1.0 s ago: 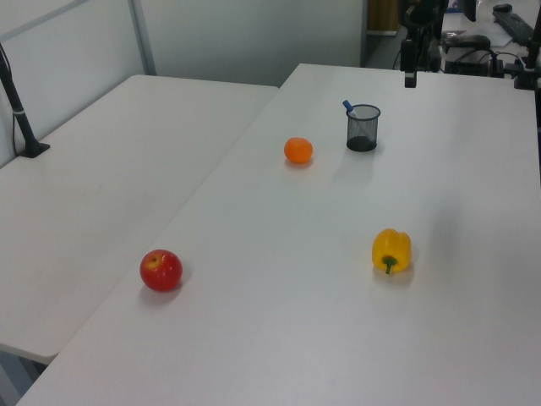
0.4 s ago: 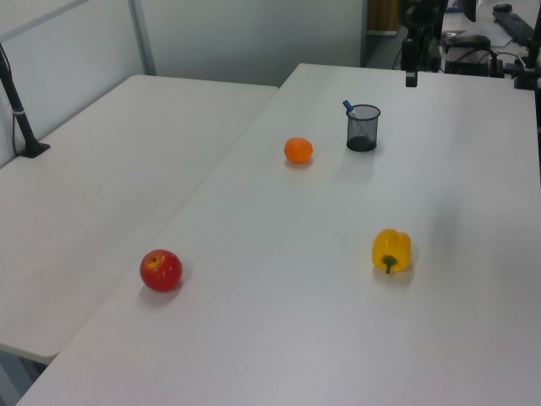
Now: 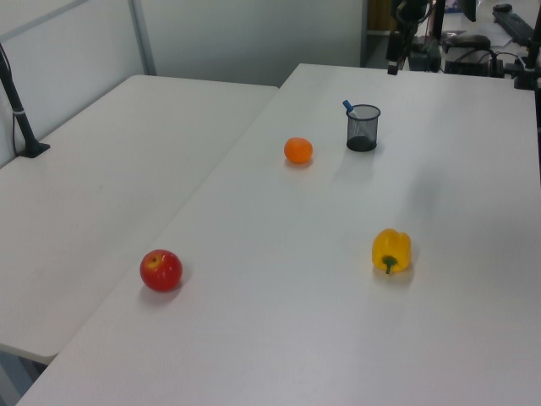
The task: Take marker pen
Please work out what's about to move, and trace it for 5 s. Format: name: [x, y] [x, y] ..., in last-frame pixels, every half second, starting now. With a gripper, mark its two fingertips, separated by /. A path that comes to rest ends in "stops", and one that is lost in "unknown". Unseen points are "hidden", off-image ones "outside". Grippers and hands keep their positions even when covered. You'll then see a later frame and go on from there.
blue and white marker pen: [358, 123] [358, 123] [358, 123] [358, 121] [357, 89] [363, 92] [392, 141] [398, 174] [384, 205] [379, 216] [381, 212]
gripper: [404, 56]/[393, 74] [370, 75]/[357, 93] [346, 98]/[339, 109] [343, 102]/[341, 105] [343, 54]/[340, 57] [345, 67]/[342, 70] [365, 126]/[363, 129] [368, 161]/[366, 165] [365, 165]/[361, 173] [365, 145]/[354, 166] [393, 90]/[383, 108]

